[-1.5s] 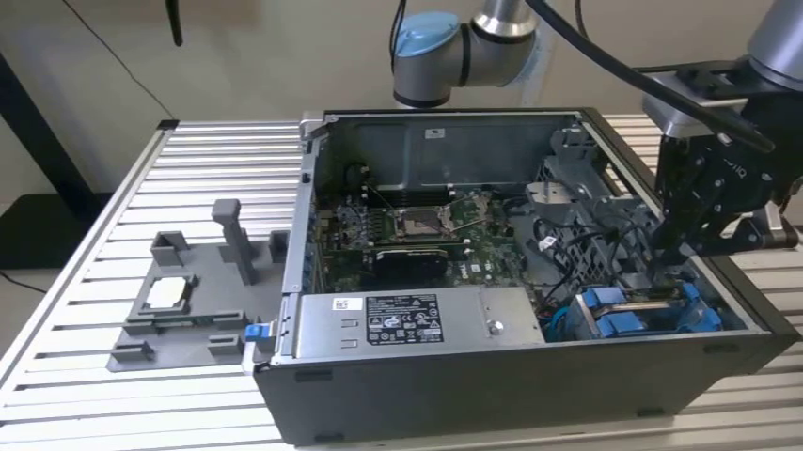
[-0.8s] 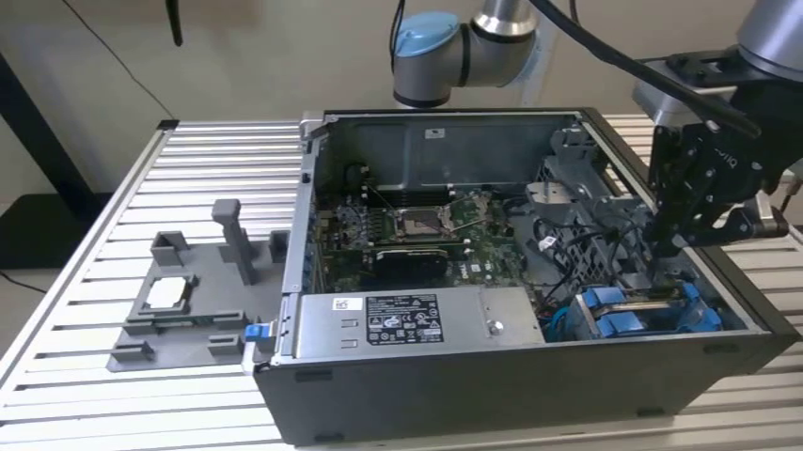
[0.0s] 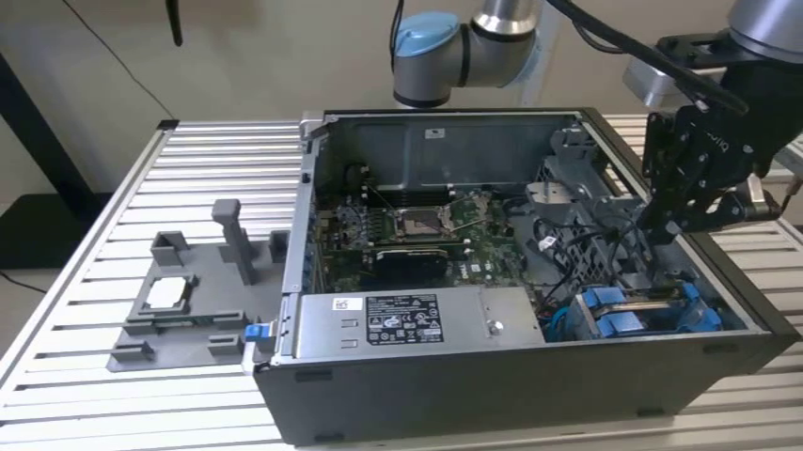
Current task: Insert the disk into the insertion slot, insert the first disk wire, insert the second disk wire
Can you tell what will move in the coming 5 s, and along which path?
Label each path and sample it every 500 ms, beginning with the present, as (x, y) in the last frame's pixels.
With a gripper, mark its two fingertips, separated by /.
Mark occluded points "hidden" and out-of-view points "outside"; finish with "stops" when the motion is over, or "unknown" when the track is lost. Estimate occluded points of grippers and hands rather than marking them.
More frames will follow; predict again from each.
gripper: (646, 228)/(656, 242) (637, 222)/(646, 236) (629, 221)/(637, 235) (623, 220)/(631, 234) (622, 220)/(631, 233) (617, 219)/(625, 233) (612, 219)/(620, 233) (607, 221)/(616, 234) (601, 223)/(610, 236) (597, 224)/(606, 236) (593, 226)/(603, 238)

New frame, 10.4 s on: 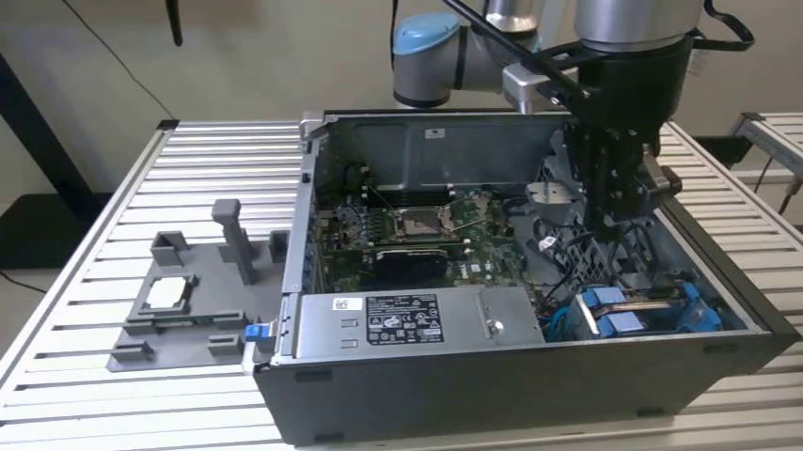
black disk cable: (573, 254) (573, 255) (573, 257) (576, 261) (579, 266) (581, 272) (582, 282) (585, 283) (587, 284) stops
gripper: (594, 228)/(603, 238) (593, 229)/(602, 239) (595, 232)/(599, 237) (596, 234)/(599, 238) (602, 246)/(605, 250) (609, 259)/(613, 263) (611, 265)/(615, 270) (612, 267)/(616, 272) (618, 270)/(622, 275) (629, 272)/(633, 277) (634, 271)/(638, 276)

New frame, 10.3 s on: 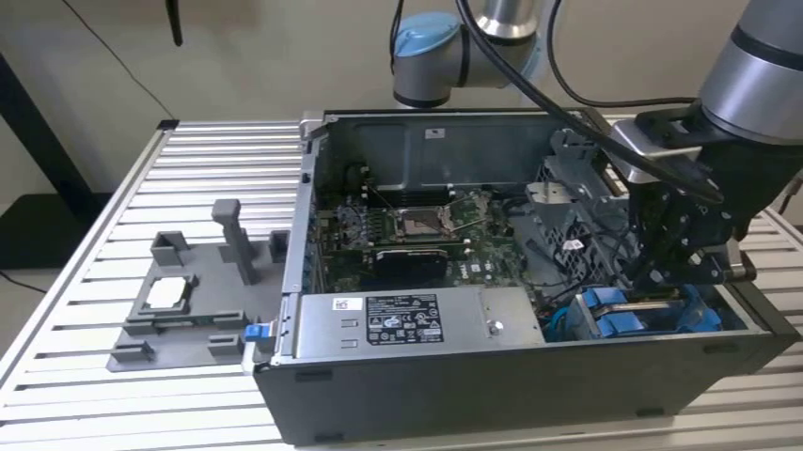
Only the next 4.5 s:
gripper: (637, 280)/(640, 286) (637, 281)/(641, 286) (637, 283)/(641, 288) (636, 284)/(640, 290) (635, 285)/(639, 292) (634, 281)/(642, 294) (637, 276)/(645, 289) (641, 270)/(650, 283) (645, 264)/(654, 277) (650, 257)/(659, 270)

